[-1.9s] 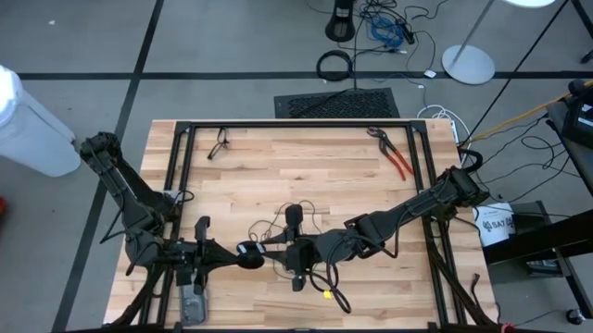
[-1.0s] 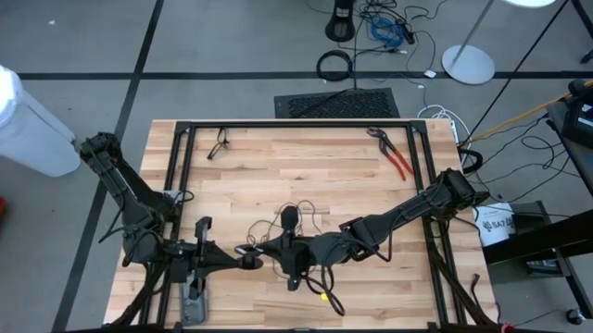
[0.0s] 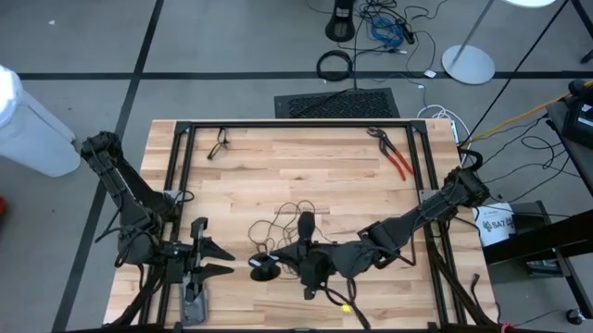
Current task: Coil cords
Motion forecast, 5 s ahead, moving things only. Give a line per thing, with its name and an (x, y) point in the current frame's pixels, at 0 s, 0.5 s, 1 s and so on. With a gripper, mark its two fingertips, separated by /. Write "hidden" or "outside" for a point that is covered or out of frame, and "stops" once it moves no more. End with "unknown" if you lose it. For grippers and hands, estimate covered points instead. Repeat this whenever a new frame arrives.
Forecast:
black spool: (264, 266) (271, 274) (278, 282) (279, 283) (279, 283) (281, 281) (280, 271) (278, 261) (274, 250) (269, 231) (267, 214)
robot's left gripper: (235, 261)/(234, 271) (243, 254)/(242, 266) (259, 260)/(257, 275) (275, 251)/(275, 271) (276, 254)/(276, 268) (252, 264)/(252, 266) (237, 277)/(237, 277) (251, 257)/(251, 257) (267, 247)/(267, 248) (275, 244)/(276, 244) (274, 254)/(274, 254)
robot's right gripper: (270, 255)/(270, 255) (280, 260)/(280, 260) (285, 269)/(285, 269) (285, 270)/(285, 270) (285, 270)/(285, 270) (286, 267)/(286, 267) (289, 252)/(289, 252) (288, 252)/(288, 252) (283, 241)/(283, 241) (273, 223)/(273, 223) (282, 206)/(282, 206)

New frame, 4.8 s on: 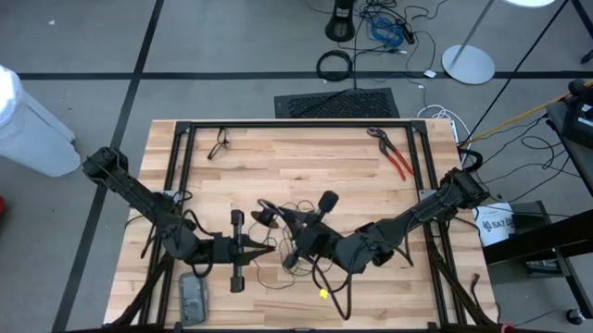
black spool: (267, 215) (266, 212) (266, 213) (267, 223) (267, 242) (267, 259) (265, 260) (262, 257) (265, 259) (270, 256) (272, 254)
robot's left gripper: (275, 250)/(275, 250) (274, 254)/(274, 254) (273, 259)/(273, 260) (263, 261)/(263, 261) (247, 260)/(247, 260) (248, 257)/(248, 257) (249, 258)/(249, 258) (255, 256)/(254, 262) (260, 254)/(259, 264) (261, 254)/(260, 264) (268, 270)/(265, 280)
robot's right gripper: (279, 208)/(279, 208) (282, 206)/(282, 206) (278, 205)/(278, 205) (280, 214)/(280, 214) (278, 231)/(278, 231) (276, 252)/(276, 252) (273, 248)/(273, 248) (271, 249)/(271, 249) (273, 249)/(273, 249) (282, 251)/(282, 251) (284, 241)/(284, 241)

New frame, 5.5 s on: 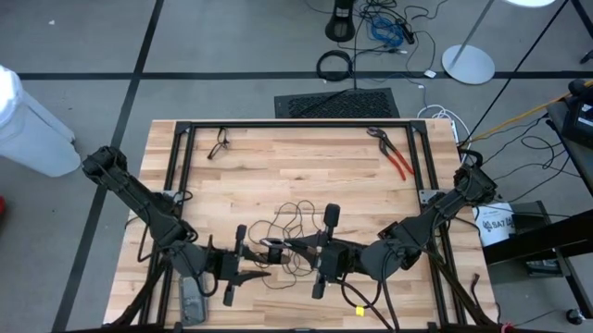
black spool: (274, 253) (277, 246) (280, 250) (280, 250) (280, 249) (280, 249) (280, 249) (278, 244) (272, 231) (267, 218) (271, 208)
robot's left gripper: (272, 265)/(270, 275) (267, 271)/(265, 281) (267, 257)/(267, 266) (272, 256)/(272, 265) (277, 252)/(277, 262) (275, 255)/(274, 264) (271, 251)/(271, 261) (271, 252)/(271, 253) (280, 229)/(280, 229) (285, 220)/(285, 220) (291, 212)/(291, 212)
robot's right gripper: (284, 241)/(284, 241) (289, 238)/(289, 238) (290, 240)/(290, 240) (290, 240)/(290, 240) (290, 240)/(290, 240) (291, 238)/(291, 238) (291, 238)/(291, 238) (291, 238)/(291, 238) (283, 223)/(283, 223) (283, 205)/(283, 205) (284, 202)/(284, 202)

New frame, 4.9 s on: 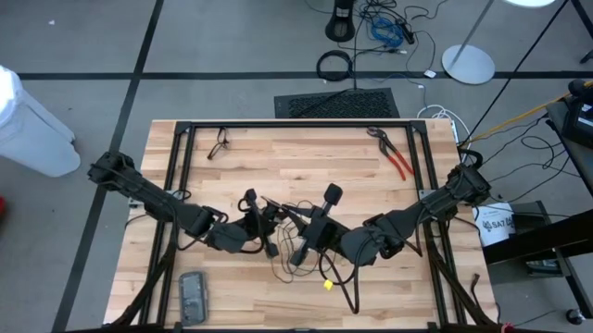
black spool: (271, 211) (271, 198) (273, 196) (277, 203) (280, 205) (281, 205) (281, 205) (281, 206) (281, 206) (275, 205) (269, 200)
robot's left gripper: (290, 213)/(290, 213) (296, 222)/(296, 222) (296, 242)/(296, 242) (289, 239)/(289, 248) (277, 227)/(281, 242) (270, 219)/(276, 232) (270, 218)/(276, 232) (272, 221)/(275, 227) (275, 221)/(276, 222) (286, 214)/(286, 214) (293, 221)/(293, 221)
robot's right gripper: (283, 205)/(283, 205) (285, 193)/(285, 193) (286, 191)/(286, 191) (289, 197)/(289, 197) (294, 200)/(294, 200) (294, 200)/(294, 200) (294, 200)/(294, 200) (294, 200)/(294, 200) (294, 200)/(294, 200) (288, 201)/(288, 201) (281, 195)/(281, 195)

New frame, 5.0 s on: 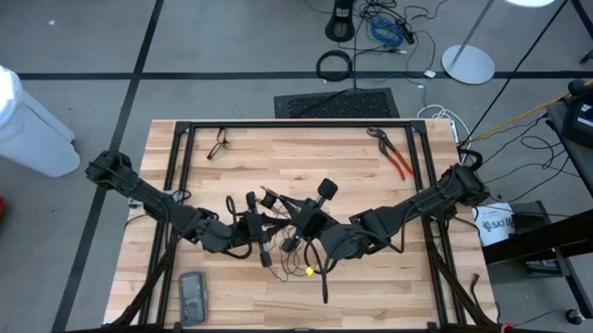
black spool: (269, 200) (270, 198) (271, 202) (270, 212) (271, 226) (273, 238) (278, 241) (282, 236) stops
robot's left gripper: (293, 221)/(293, 221) (294, 226)/(294, 227) (282, 233)/(282, 233) (266, 228)/(266, 228) (258, 234)/(258, 234) (257, 243)/(257, 243) (258, 238)/(256, 249) (256, 243)/(254, 256) (269, 251)/(269, 263) (269, 246)/(269, 258) (264, 254)/(264, 266)
robot's right gripper: (281, 195)/(281, 195) (283, 192)/(283, 192) (283, 196)/(283, 196) (280, 206)/(280, 206) (279, 218)/(279, 218) (282, 231)/(282, 231) (285, 231)/(285, 231) (291, 231)/(291, 231) (294, 227)/(294, 227) stops

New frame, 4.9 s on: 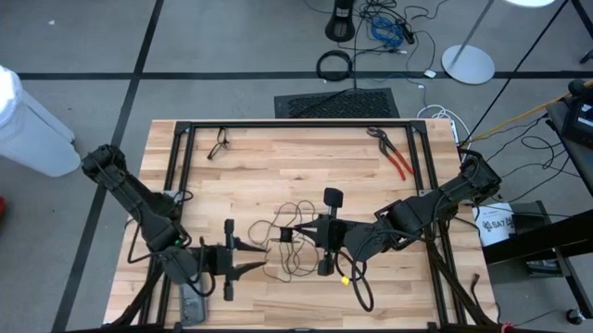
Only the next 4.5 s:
black spool: (286, 235) (286, 235) (286, 235) (286, 235) (284, 235) (268, 234) (265, 205) (264, 203) (272, 199) (275, 203)
robot's left gripper: (265, 252)/(265, 264) (263, 250)/(263, 262) (266, 249)/(267, 261) (267, 251)/(267, 255) (263, 238)/(263, 238) (266, 226)/(266, 226) (271, 218)/(271, 218) (279, 218)/(279, 218) (281, 221)/(281, 221) (277, 222)/(277, 222)
robot's right gripper: (295, 227)/(295, 227) (296, 227)/(296, 227) (295, 227)/(295, 227) (296, 227)/(296, 227) (294, 227)/(294, 227) (277, 226)/(277, 226) (275, 202)/(275, 202) (275, 199)/(275, 199) (282, 194)/(282, 194) (283, 197)/(283, 197)

